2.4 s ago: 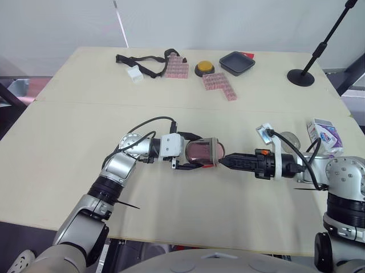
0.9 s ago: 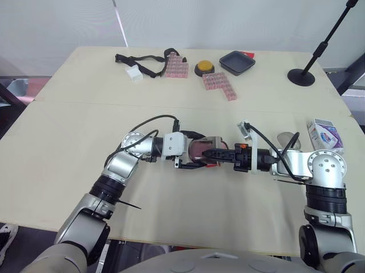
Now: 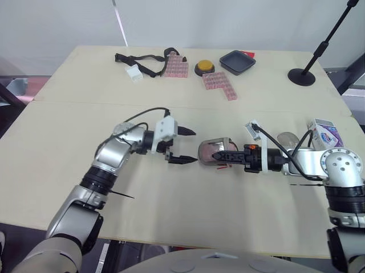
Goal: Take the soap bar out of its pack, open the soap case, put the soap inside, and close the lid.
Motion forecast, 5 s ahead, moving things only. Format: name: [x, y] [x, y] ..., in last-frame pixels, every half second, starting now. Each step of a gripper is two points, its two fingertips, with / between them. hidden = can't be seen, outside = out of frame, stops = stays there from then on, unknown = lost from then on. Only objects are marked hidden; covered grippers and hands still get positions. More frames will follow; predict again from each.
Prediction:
translucent grey soap case: [215, 152] [224, 150] [233, 148] [230, 146] [229, 146] [229, 146] [223, 148] [214, 152] [206, 155] [207, 155] [211, 155]
pink soap bar: [215, 152] [224, 150] [234, 147] [231, 146] [229, 145] [230, 145] [224, 146] [215, 150] [206, 154] [207, 154] [211, 154]
clear domed soap case lid: [289, 142] [289, 142] [289, 142] [286, 141] [286, 141] [286, 141] [287, 141] [287, 141] [285, 140] stops
left gripper: [196, 134]/[198, 160] [212, 132]/[214, 157] [228, 130]/[231, 154] [229, 130]/[232, 154] [232, 134]/[234, 158] [232, 138]/[234, 153] [223, 140]/[225, 155] [212, 143]/[214, 160] [204, 147]/[206, 164] [204, 146]/[206, 164] [208, 146]/[210, 163]
right gripper: [212, 155]/[213, 159] [221, 149]/[224, 157] [231, 142]/[235, 155] [228, 140]/[232, 154] [227, 140]/[230, 153] [228, 140]/[231, 153] [231, 141]/[232, 162] [244, 145]/[241, 170] [277, 151]/[265, 172] [327, 156]/[308, 170] [340, 140]/[320, 150]

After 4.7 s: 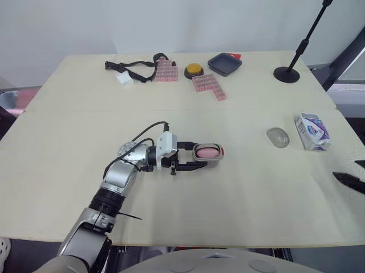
translucent grey soap case: [208, 155] [213, 154] [216, 155] stops
pink soap bar: [208, 154] [213, 154] [216, 154] [216, 154] [217, 152] stops
clear domed soap case lid: [278, 138] [287, 140] [287, 140] [288, 140] [290, 141] [291, 142] [274, 125] [247, 135] [220, 145] [218, 145] [221, 146]
left gripper: [205, 147]/[208, 164] [210, 146]/[212, 163] [213, 146]/[216, 164] [213, 146]/[216, 164] [214, 145]/[217, 163] stops
right gripper: [354, 162]/[332, 173] [330, 125]/[311, 134] [293, 134]/[290, 138] [286, 135]/[284, 139] [277, 138]/[274, 142] [285, 138]/[283, 143] [274, 121]/[271, 133] [246, 127]/[246, 144] [217, 134]/[221, 154] [214, 134]/[217, 154] [218, 135]/[221, 155]

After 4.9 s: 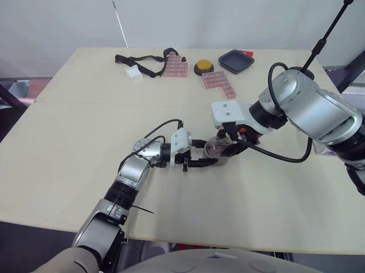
right gripper: [217, 135]/[221, 155] [220, 135]/[222, 155] [217, 135]/[219, 155] [214, 135]/[216, 154] [219, 136]/[221, 157] [224, 137]/[227, 161] [229, 138]/[232, 164] [249, 138]/[248, 144] [227, 132]/[227, 134] [220, 139]/[220, 141] [215, 143]/[215, 145]

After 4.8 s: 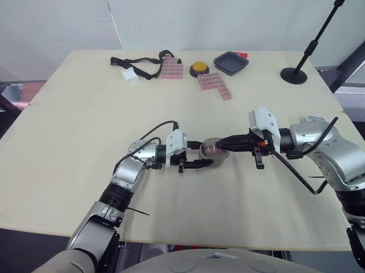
right gripper: [216, 143]/[216, 145] [214, 143]/[214, 145] [212, 143]/[212, 145] [208, 143]/[208, 145] [207, 140]/[207, 143] [219, 134]/[219, 136] [235, 143]/[235, 145] [232, 145]/[232, 147] [230, 145]/[230, 147] [229, 145]/[229, 147] [228, 142]/[228, 144]

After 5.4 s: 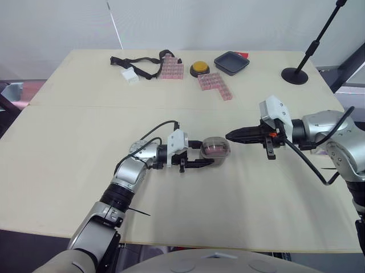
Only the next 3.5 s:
translucent grey soap case: [215, 153] [215, 153] [215, 153] [213, 153] [212, 153] [211, 154] [205, 161] [204, 159]
pink soap bar: [215, 151] [215, 151] [215, 151] [213, 151] [212, 152] [211, 152] [205, 160] [204, 159]
clear domed soap case lid: [216, 146] [215, 146] [215, 146] [214, 145] [212, 144] [211, 142] [204, 142] [202, 142]
left gripper: [212, 145]/[214, 161] [212, 145]/[214, 161] [212, 145]/[214, 161] [211, 145]/[213, 160] [210, 146]/[213, 159] [209, 147]/[212, 158] [206, 156]/[208, 154] [205, 156]/[208, 154]
right gripper: [225, 135]/[225, 138] [220, 140]/[220, 142] [218, 142]/[218, 144] [221, 140]/[221, 147] [230, 137]/[230, 155] [240, 134]/[240, 163] stops

